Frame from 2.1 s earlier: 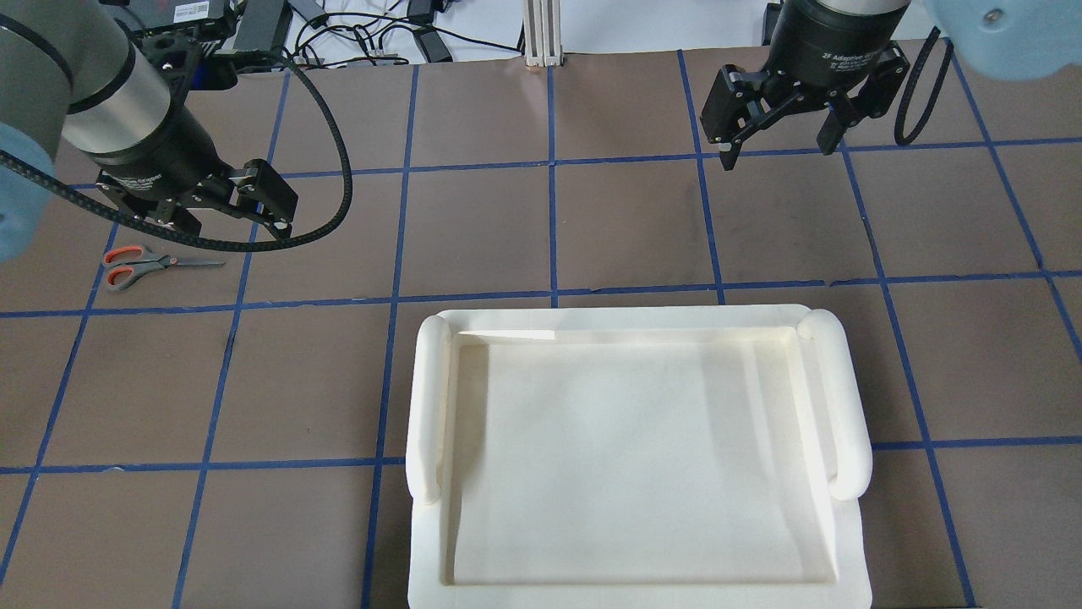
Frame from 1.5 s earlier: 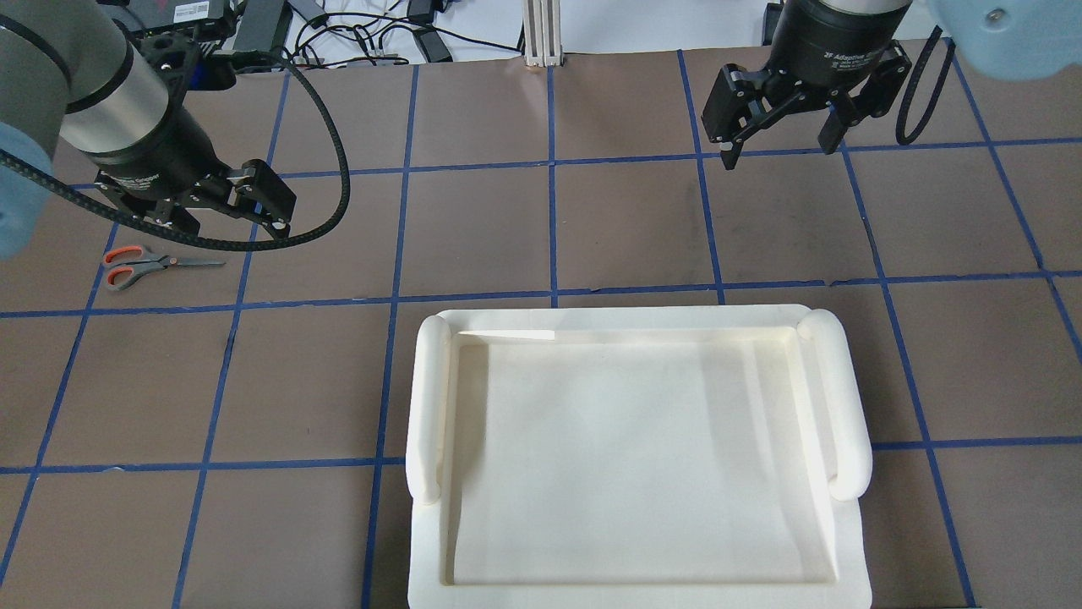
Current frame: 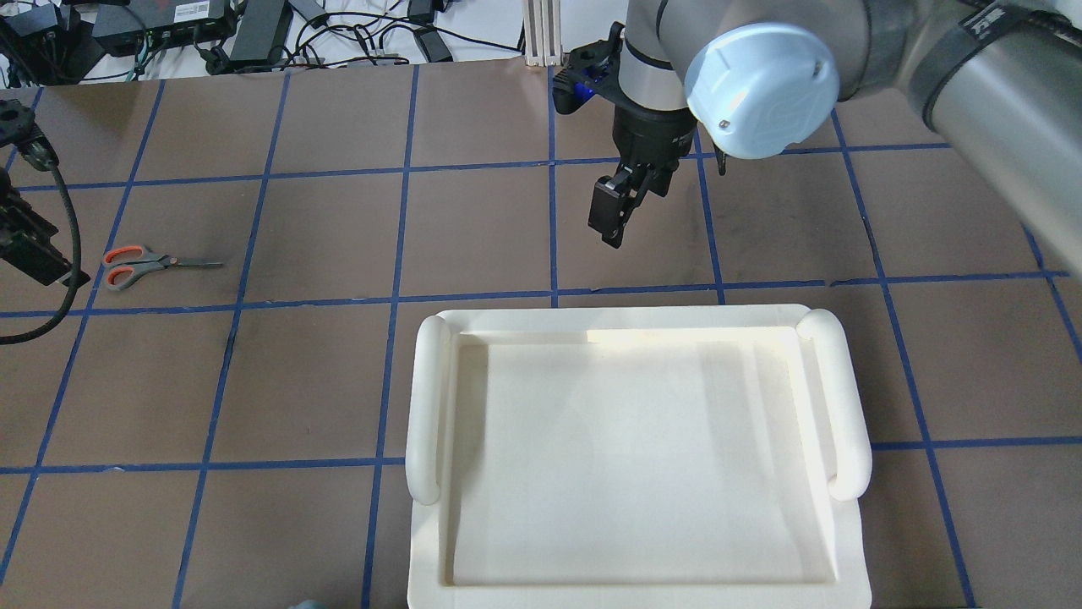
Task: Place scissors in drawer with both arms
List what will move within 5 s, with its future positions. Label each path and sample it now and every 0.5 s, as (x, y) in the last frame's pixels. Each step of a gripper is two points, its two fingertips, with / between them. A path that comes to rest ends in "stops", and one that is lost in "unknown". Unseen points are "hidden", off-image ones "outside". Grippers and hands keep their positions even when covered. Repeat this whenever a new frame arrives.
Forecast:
orange-handled scissors: (151, 266) (151, 266) (151, 266) (151, 266) (151, 266) (151, 266) (151, 266) (149, 259) (149, 243) (149, 230) (151, 220)
robot's left gripper: (57, 239)/(86, 283) (77, 222)/(83, 275) (113, 227)/(110, 279) (145, 231)/(136, 282) (161, 234)/(150, 283) (168, 241)/(157, 288) (169, 248)/(160, 282) (166, 252)/(161, 271) (166, 236)/(160, 254) (168, 222)/(162, 240) (162, 211)/(155, 230)
robot's right gripper: (615, 241)/(659, 195) (590, 281)/(615, 227) (603, 298)/(600, 243) (609, 322)/(603, 269) (610, 330)/(604, 278) (609, 335)/(603, 284) (608, 342)/(602, 292) (609, 344)/(601, 294) (608, 342)/(600, 292) (608, 334)/(601, 284) (607, 316)/(601, 267)

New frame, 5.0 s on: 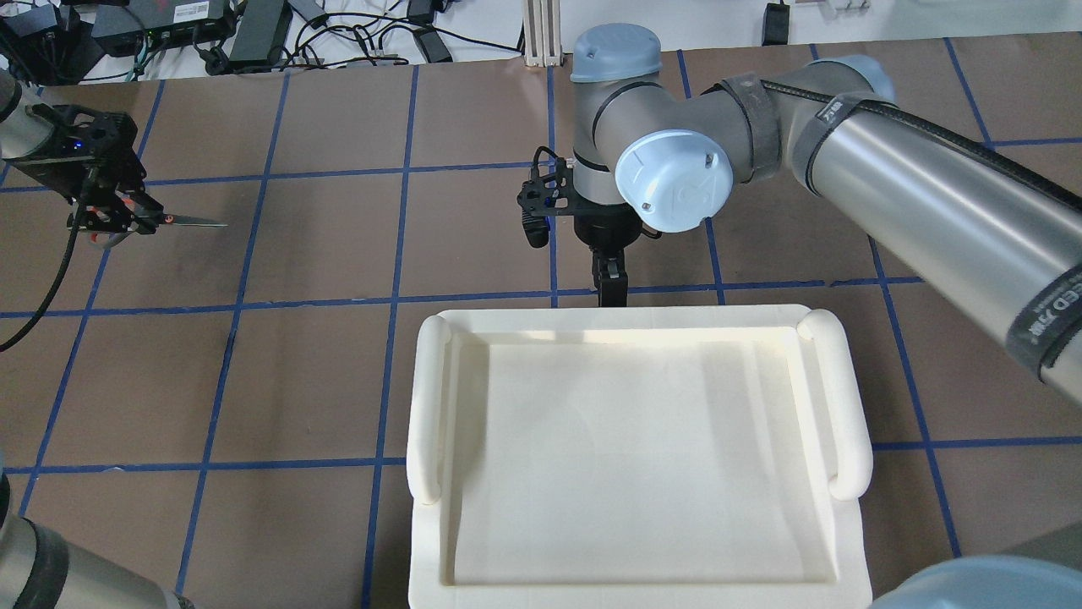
orange-handled scissors: (151, 220) (151, 216) (151, 216) (151, 217) (151, 217) (152, 218) (153, 219) (154, 220) (157, 219) (171, 215) (185, 210)
wooden drawer with white handle: hidden (605, 382) (604, 373) (604, 360) (605, 342) (605, 327) (605, 314) (606, 305) stops
robot's right gripper: (607, 316)/(601, 267) (604, 297)/(598, 249) (604, 289)/(598, 240) (600, 274)/(595, 227) (603, 259)/(598, 212) (606, 241)/(601, 194) (603, 229)/(599, 182) (606, 221)/(602, 174) (605, 212)/(601, 165) (606, 211)/(603, 164) (613, 223)/(610, 178)

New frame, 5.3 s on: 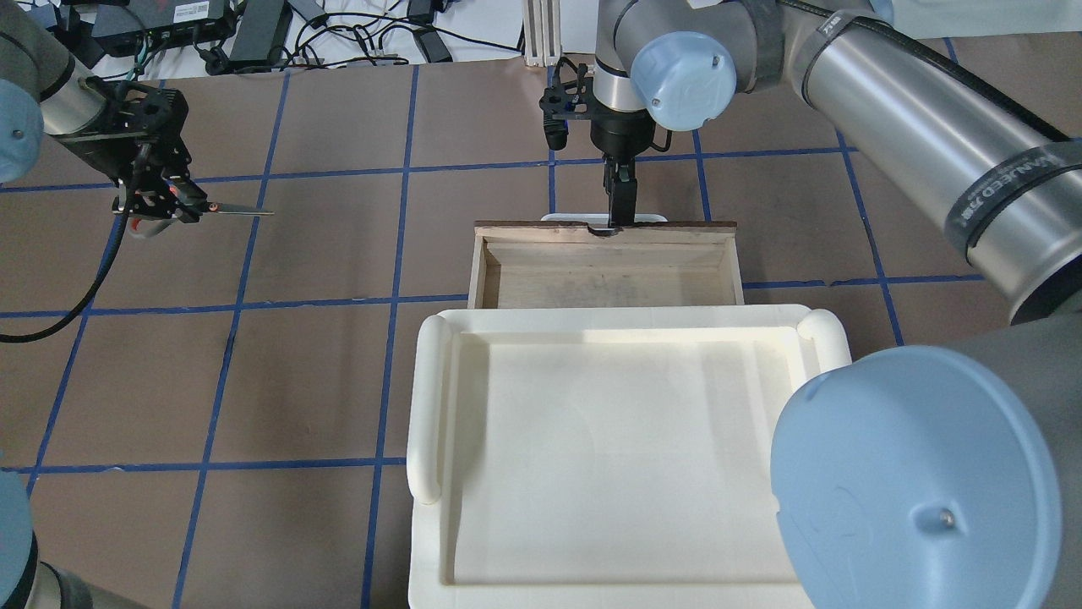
orange-handled scissors: (193, 208) (201, 206) (201, 206) (203, 206) (232, 199) (309, 196) (412, 204) (494, 237) (516, 264) (536, 285) (541, 292)
robot's left gripper: (204, 203)/(198, 222) (214, 200)/(208, 219) (215, 201)/(208, 220) (215, 201)/(209, 221) (236, 195)/(230, 214) (325, 183)/(319, 203) (427, 195)/(422, 217) (507, 230)/(502, 252) (538, 262)/(532, 284) (553, 279)/(546, 301) (559, 281)/(553, 303)
robot's right gripper: (616, 232)/(612, 187) (615, 232)/(612, 188) (617, 218)/(614, 172) (674, 158)/(677, 104) (751, 111)/(794, 50) (768, 90)/(854, 54) (775, 102)/(869, 81) (773, 100)/(870, 87) (773, 104)/(870, 95) stops

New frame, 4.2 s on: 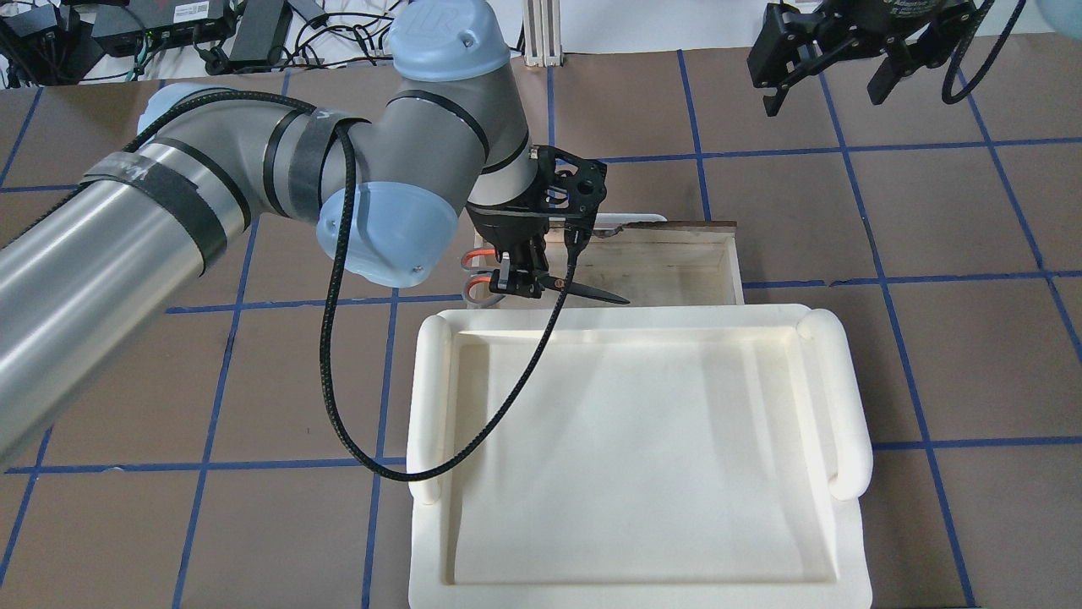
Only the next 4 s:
robot's left gripper: (541, 273)/(535, 295) (557, 280)/(551, 301) (560, 276)/(552, 307) (556, 240)/(549, 299) (493, 175)/(526, 229) (354, 160)/(427, 181) (252, 175)/(332, 178) (212, 200)/(294, 199) (214, 210)/(296, 209)

